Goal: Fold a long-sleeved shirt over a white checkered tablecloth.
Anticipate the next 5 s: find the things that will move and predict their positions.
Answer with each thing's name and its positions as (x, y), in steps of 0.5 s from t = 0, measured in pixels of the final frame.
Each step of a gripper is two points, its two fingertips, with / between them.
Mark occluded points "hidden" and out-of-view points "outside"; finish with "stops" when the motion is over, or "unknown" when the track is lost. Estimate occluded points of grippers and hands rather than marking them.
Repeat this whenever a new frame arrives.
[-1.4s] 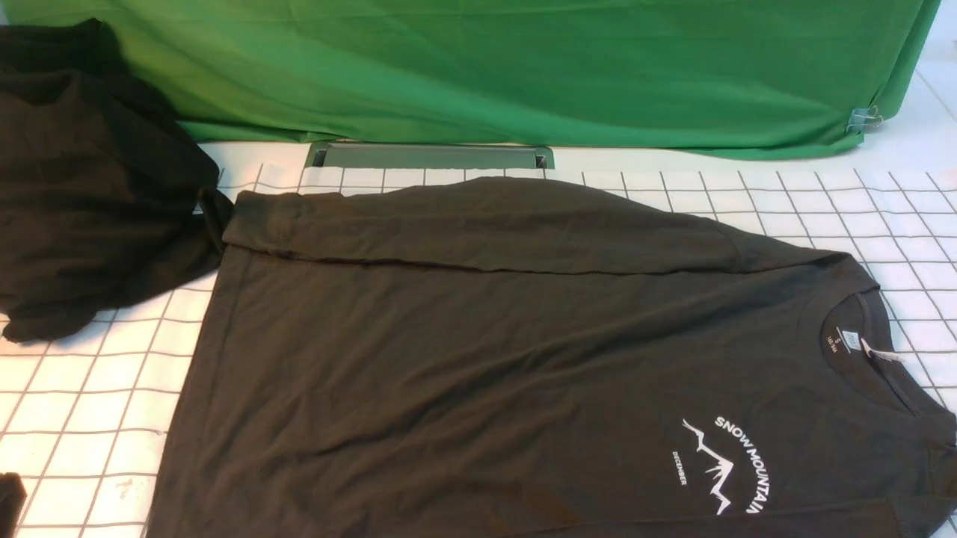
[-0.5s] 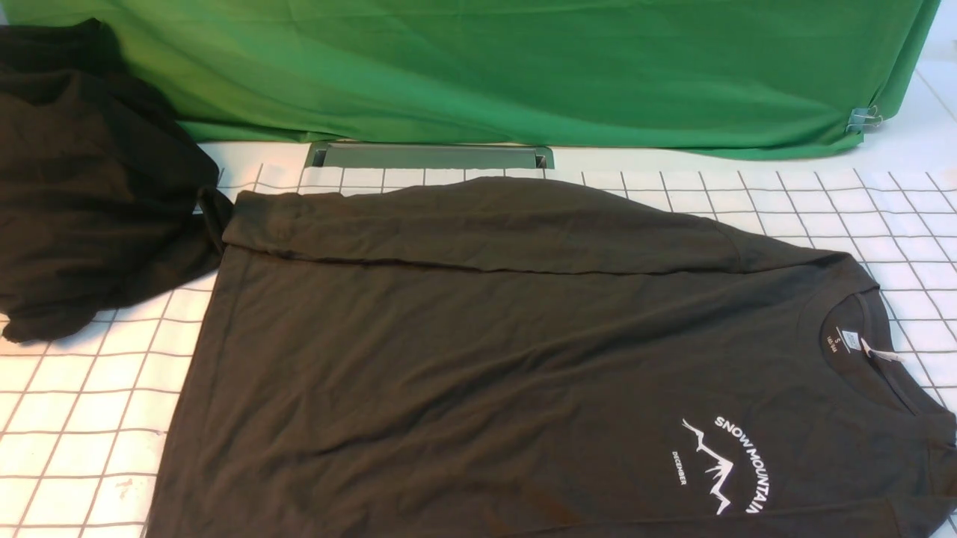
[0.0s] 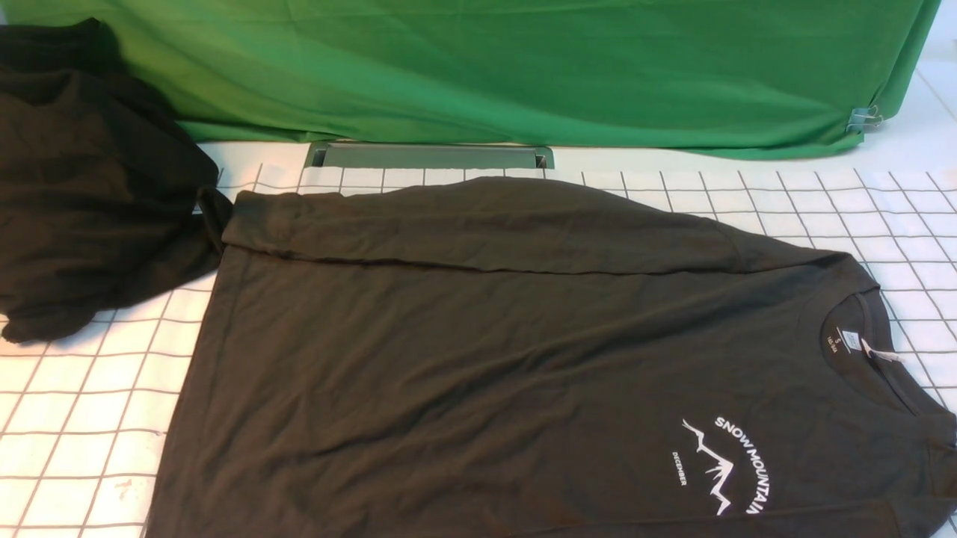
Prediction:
robot's left gripper: outside (104, 471)/(106, 470) outside outside outside (211, 348)/(214, 348) (221, 243)/(224, 243) (222, 256)/(224, 256) (226, 247)/(228, 247) (237, 250)/(240, 251) (238, 276)/(240, 276)
robot's right gripper: outside outside (940, 443)/(940, 443) (765, 477)/(766, 477) (760, 474)/(761, 474) (760, 477)/(761, 476) outside outside (608, 525)/(644, 495) (650, 517)/(653, 514) outside

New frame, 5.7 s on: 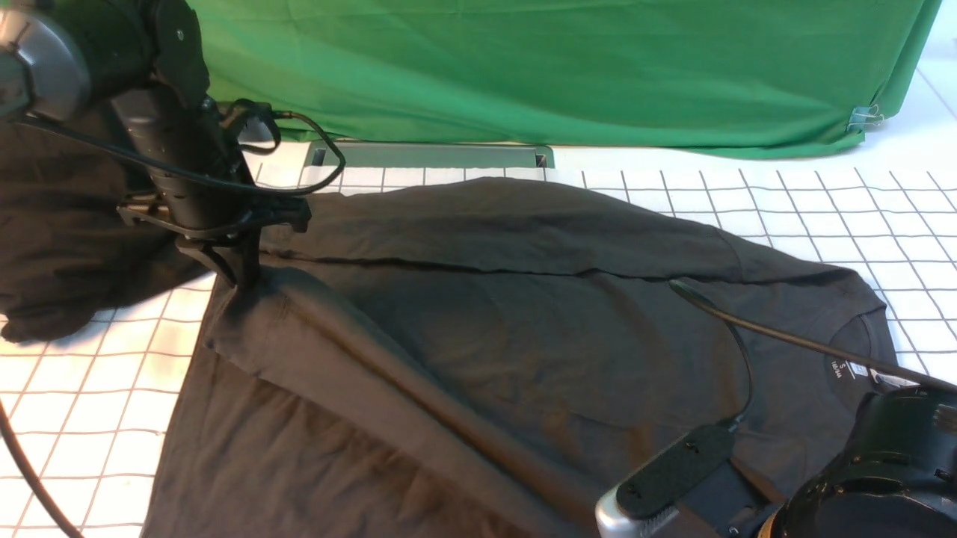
robot's left gripper: (244, 277)/(247, 277) (185, 266)/(240, 276) (216, 221)/(266, 222) (228, 236)/(274, 237) (243, 230)/(265, 230) (246, 211)/(250, 211) (228, 223)/(232, 223) (189, 353)/(194, 352) (193, 476)/(201, 474) outside outside
robot's right gripper: outside outside outside outside outside outside/(713, 537) (772, 458)/(826, 429) (764, 412)/(817, 385) (762, 413)/(815, 387) (756, 418)/(809, 393) (748, 412)/(800, 388)

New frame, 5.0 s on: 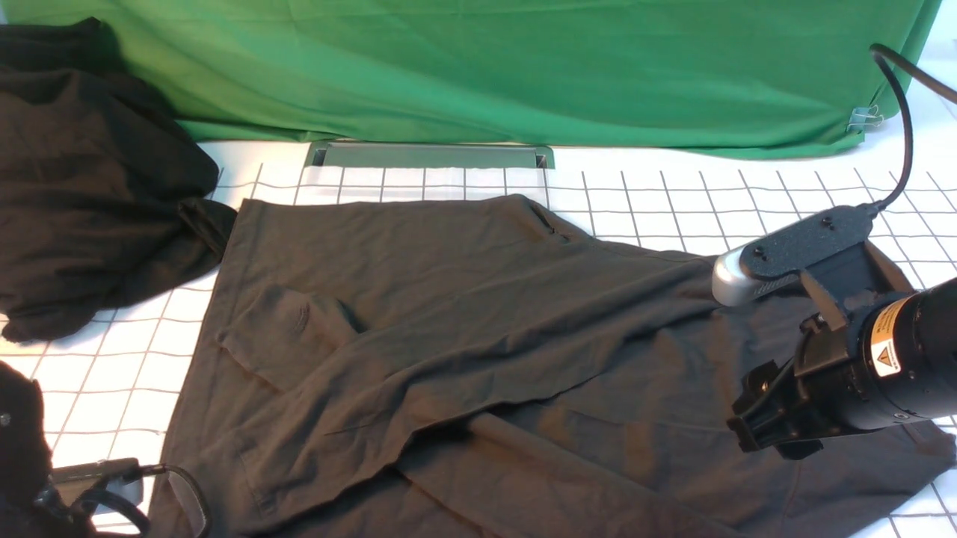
dark long-sleeved shirt: (516, 393) (508, 396) (496, 400) (499, 403) (507, 401) (501, 352) (502, 309) (505, 321) stops
robot's left gripper: outside outside outside outside (15, 459)/(18, 459) (150, 199)/(153, 199) (197, 181)/(200, 180) (140, 160)/(197, 159) (240, 194)/(241, 194) (237, 399)/(238, 399) (234, 400)/(235, 400)
robot's right gripper: (747, 412)/(800, 388) (724, 492)/(765, 453) outside outside outside (656, 252)/(659, 249) (591, 214)/(603, 207) (607, 199)/(639, 179) (815, 262)/(841, 254) (779, 327)/(817, 320) (813, 302)/(814, 302)

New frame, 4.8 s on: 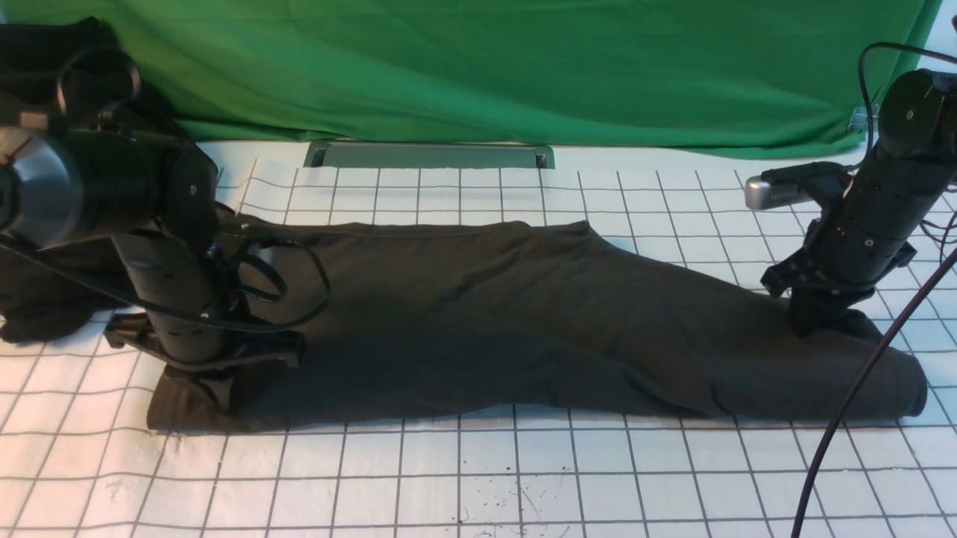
dark long-sleeved shirt: (505, 326) (511, 323) (511, 323) (511, 324) (511, 325) (511, 326) (510, 326) (544, 322) (512, 309) (447, 323) (431, 330)
robot's left gripper: (234, 400)/(234, 400) (242, 399)/(242, 399) (241, 400)/(242, 400) (281, 354)/(282, 354) (280, 410)/(280, 410) (270, 404)/(270, 404) (228, 339)/(229, 339) (214, 336)/(215, 336) (141, 316)/(142, 317) (53, 326)/(54, 326) (77, 317)/(78, 317)
robot's right gripper: (795, 327)/(798, 326) (823, 265)/(825, 264) (824, 260)/(868, 252) (882, 325)/(946, 325) (889, 360)/(900, 360) (883, 361)/outside (836, 361)/(908, 359) (906, 331)/(911, 331) (782, 152)/(787, 152) (411, 212)/(415, 211) (253, 297)/(295, 299)

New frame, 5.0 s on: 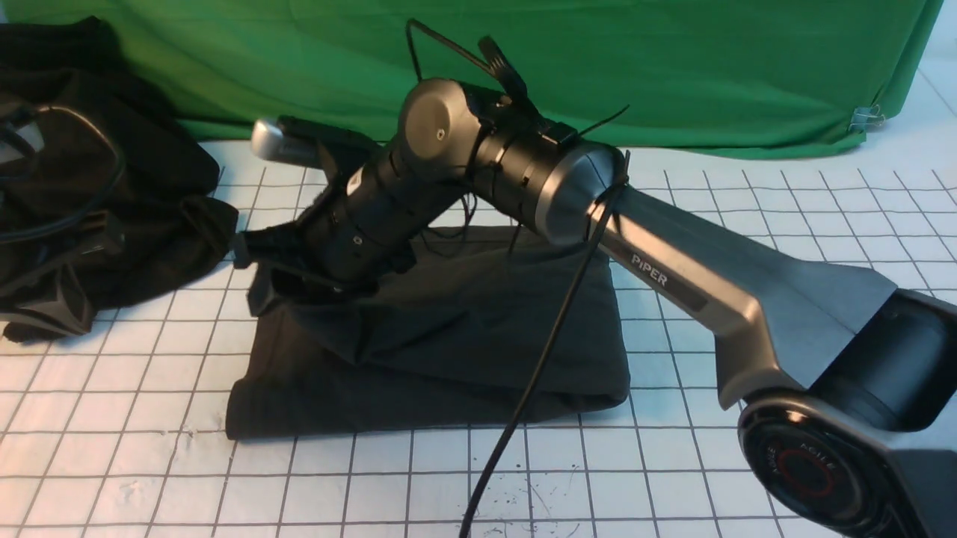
robot's left gripper: (77, 317)/(78, 317) (159, 292)/(160, 292) (325, 264)/(330, 263) (299, 310)/(341, 309) (263, 313)/(264, 313) (231, 301)/(233, 301) (137, 286)/(189, 296) (388, 256)/(388, 256) (350, 378)/(350, 378) (288, 308)/(289, 308) (352, 300)/(353, 300)
robot's right gripper: (253, 297)/(295, 299) (415, 44)/(420, 43) (629, 279)/(630, 278) (644, 310)/(645, 310) (641, 303)/(642, 303) (628, 308)/(630, 307) (622, 303)/(625, 302) (563, 265)/(564, 265) (600, 412)/(601, 412) (613, 375)/(613, 375) (576, 321)/(576, 321)

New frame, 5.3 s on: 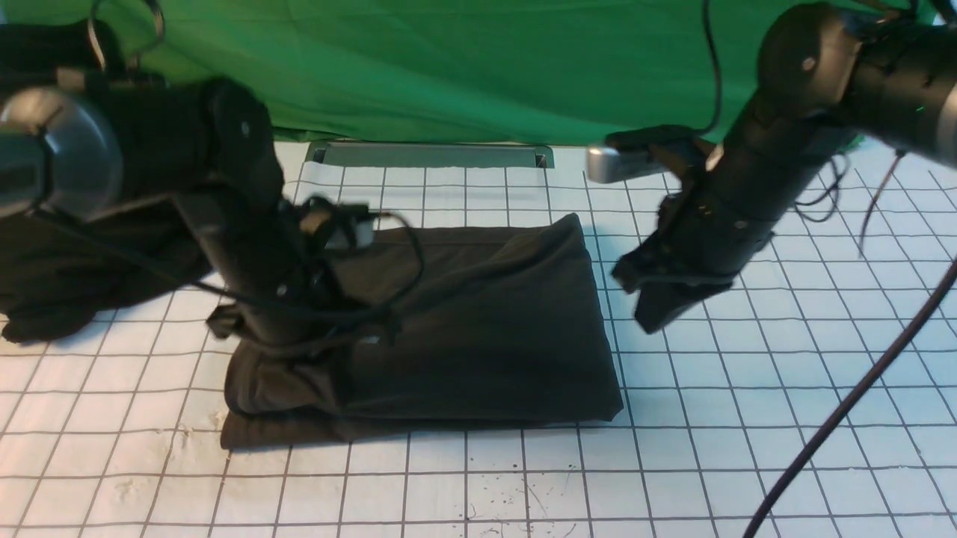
robot's left gripper: (345, 396)/(346, 396) (305, 349)/(305, 349) (21, 257)/(22, 258) outside outside outside outside outside stops
robot's right gripper: (642, 321)/(643, 320) (766, 184)/(767, 183) outside outside outside outside outside outside outside outside outside

